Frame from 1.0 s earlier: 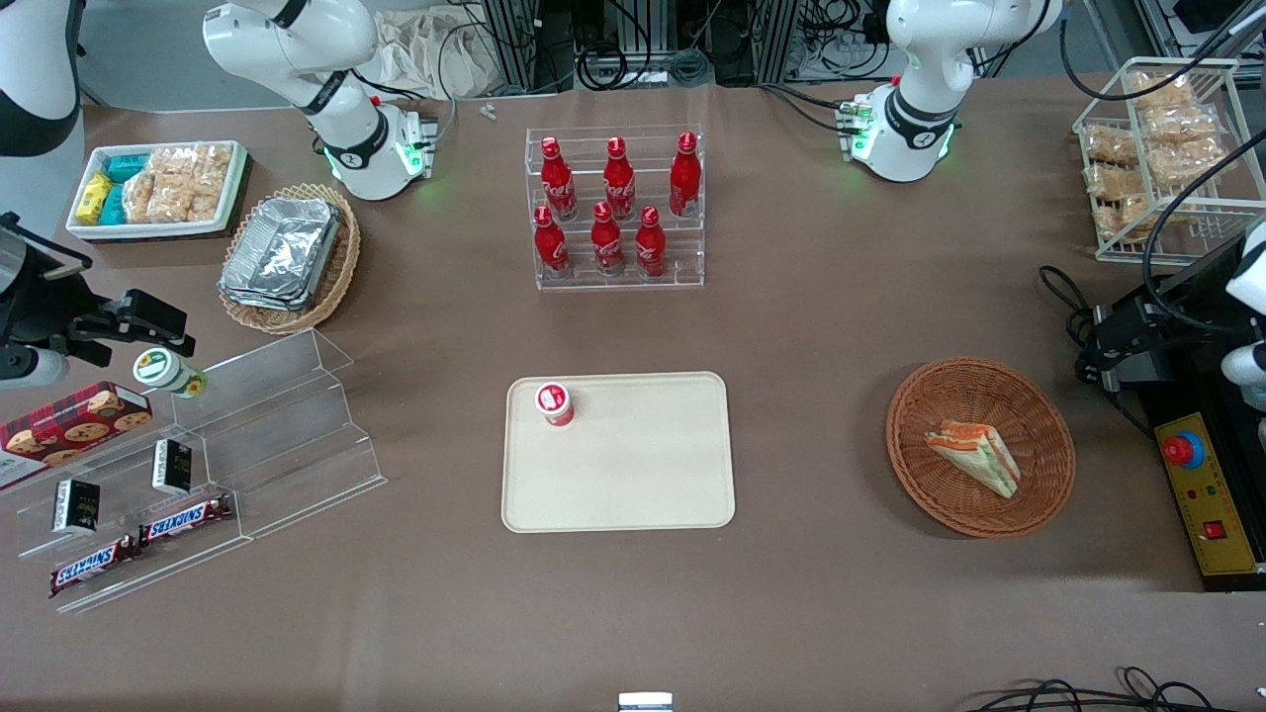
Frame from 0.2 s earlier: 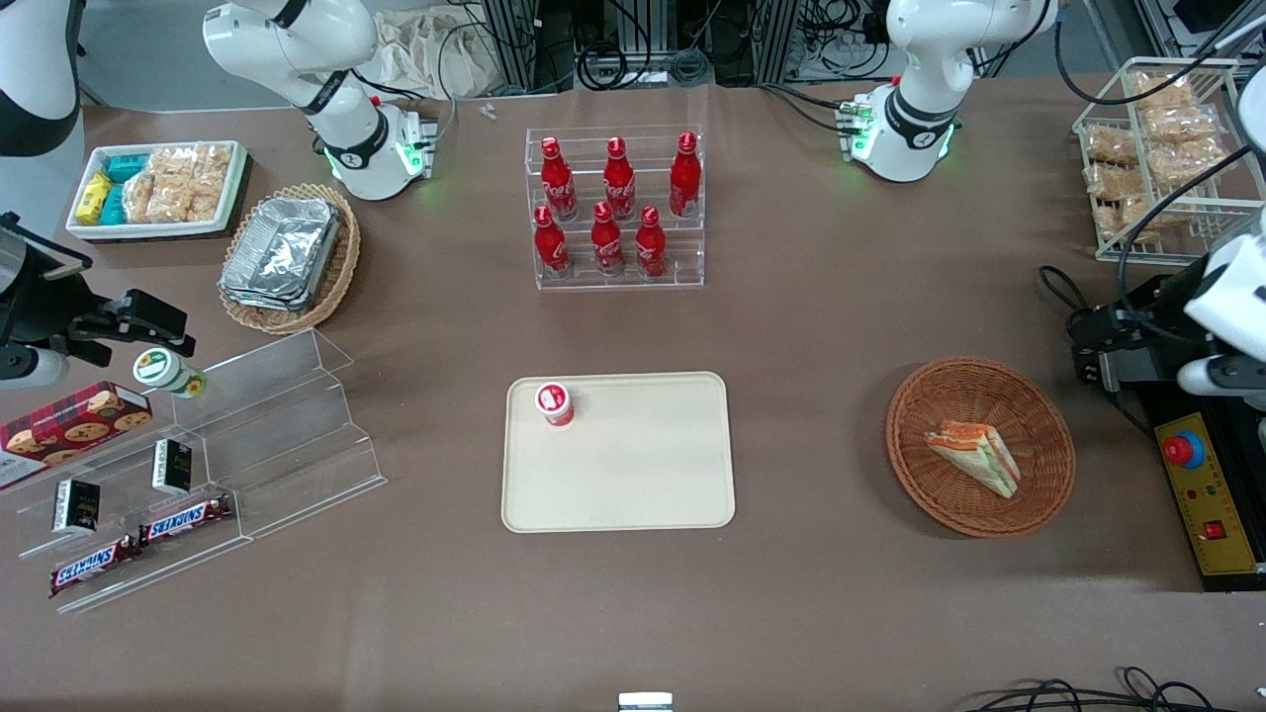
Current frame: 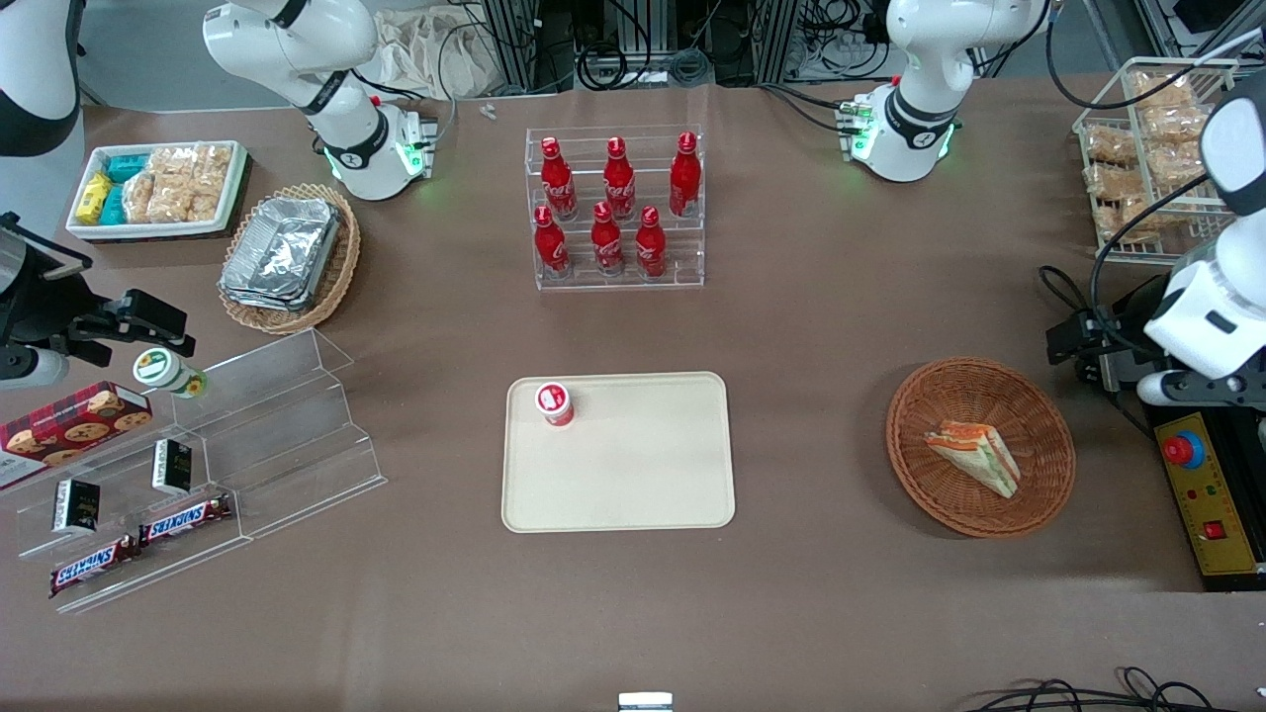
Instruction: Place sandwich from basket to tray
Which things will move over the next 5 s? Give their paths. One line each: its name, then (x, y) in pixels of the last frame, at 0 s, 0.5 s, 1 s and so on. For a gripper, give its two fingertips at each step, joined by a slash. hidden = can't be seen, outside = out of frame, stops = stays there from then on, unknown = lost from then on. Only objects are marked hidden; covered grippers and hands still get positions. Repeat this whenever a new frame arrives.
wrapped triangular sandwich: (975, 455) (975, 455) (975, 455) (975, 455) (975, 455) (975, 455) (977, 451) (981, 443) (1019, 374) (928, 350) (831, 350)
gripper: (1050, 360)/(1126, 360) (1020, 390)/(1085, 381) (997, 418)/(1051, 397) (980, 447)/(1020, 416) (992, 463)/(1024, 424) (984, 467)/(1011, 427) (979, 469)/(997, 441) (990, 453)/(997, 442) (1030, 387)/(1037, 379) (928, 357)/(938, 352) (830, 349)/(841, 346)

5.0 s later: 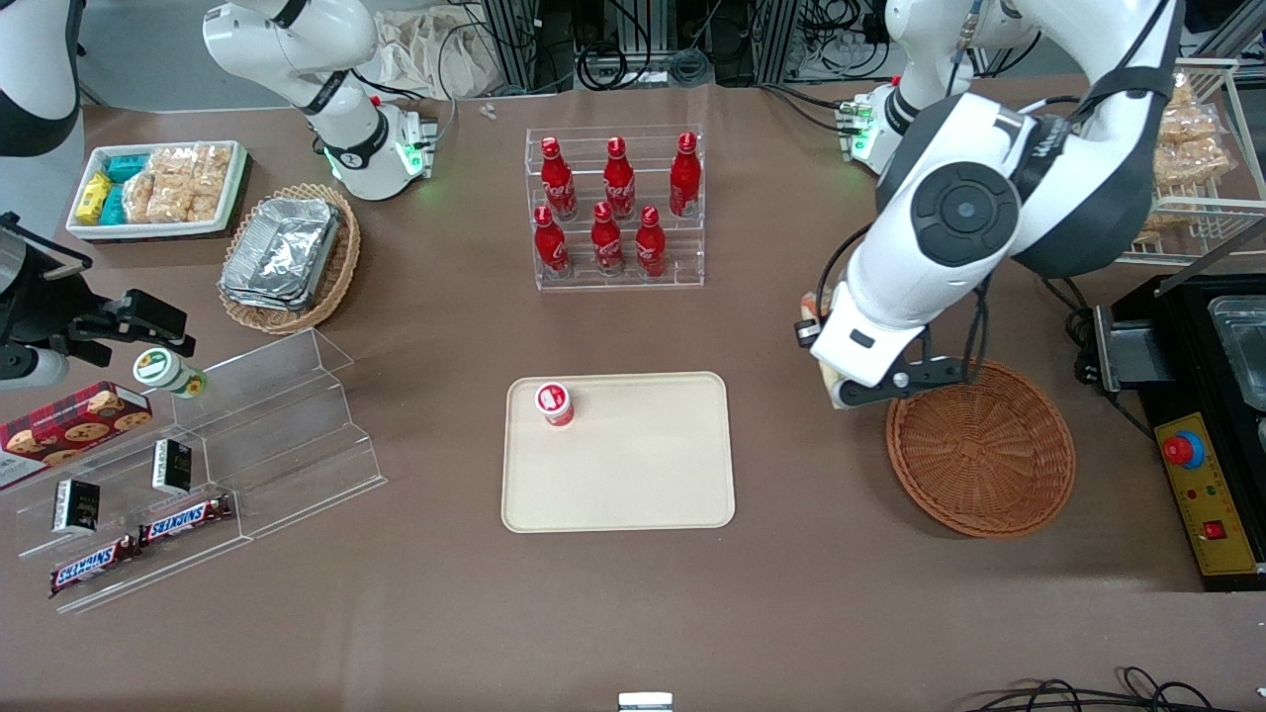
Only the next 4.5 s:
wrapped triangular sandwich: (831, 350) (758, 413) hidden hidden hidden (702, 437) stops
gripper: (830, 349)/(841, 346) (753, 401)/(764, 400) (715, 435)/(725, 434) (700, 435)/(708, 434) (695, 433)/(707, 432) (694, 425)/(744, 423) (791, 386)/(860, 382) (932, 349)/(1014, 349) (1002, 336)/(1089, 330) (1061, 335)/(1148, 322)

